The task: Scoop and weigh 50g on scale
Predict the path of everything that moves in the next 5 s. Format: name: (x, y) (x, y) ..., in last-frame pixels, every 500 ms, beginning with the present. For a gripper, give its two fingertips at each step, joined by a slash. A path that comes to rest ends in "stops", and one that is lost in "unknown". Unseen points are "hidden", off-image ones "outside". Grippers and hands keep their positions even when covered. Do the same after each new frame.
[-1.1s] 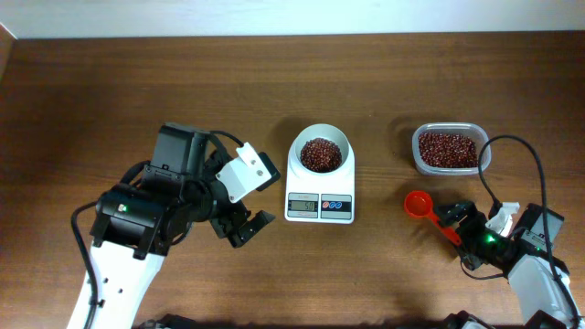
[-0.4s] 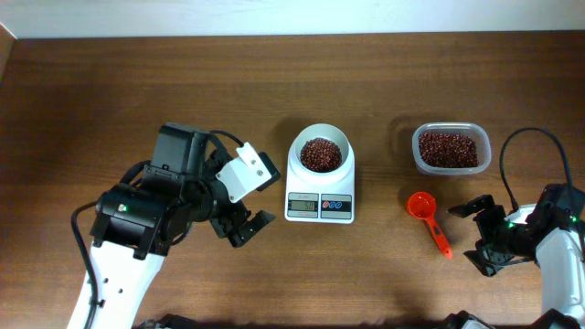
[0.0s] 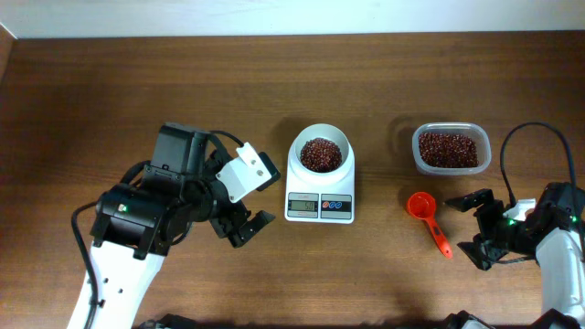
robot's left gripper: (245, 174)/(273, 218) (245, 174)/(273, 218) (245, 174)/(273, 218) (245, 174)/(273, 218) (245, 174)/(273, 218) (245, 174)/(273, 218) (245, 174)/(273, 218) (245, 174)/(273, 218) (245, 174)/(273, 218) (245, 174)/(273, 218) (233, 197)/(261, 239)
robot's right gripper: (447, 202)/(459, 242) (447, 169)/(474, 195) (442, 168)/(482, 185) (473, 204)/(520, 224) (465, 209)/(509, 228) (462, 187)/(506, 200) (454, 192)/(497, 205) (449, 193)/(495, 203) (439, 195)/(489, 200) stops

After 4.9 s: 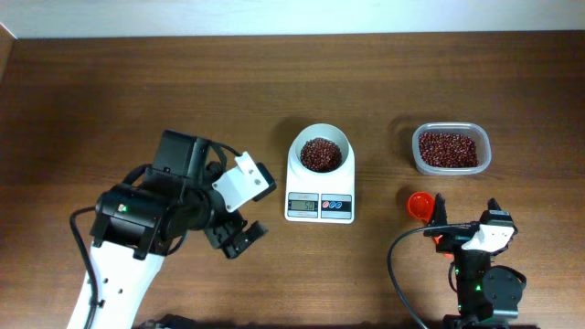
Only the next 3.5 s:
robot's left gripper: (238, 189)/(266, 232) (200, 202)/(240, 241) (193, 203)/(241, 223) (187, 199)/(234, 209) stops

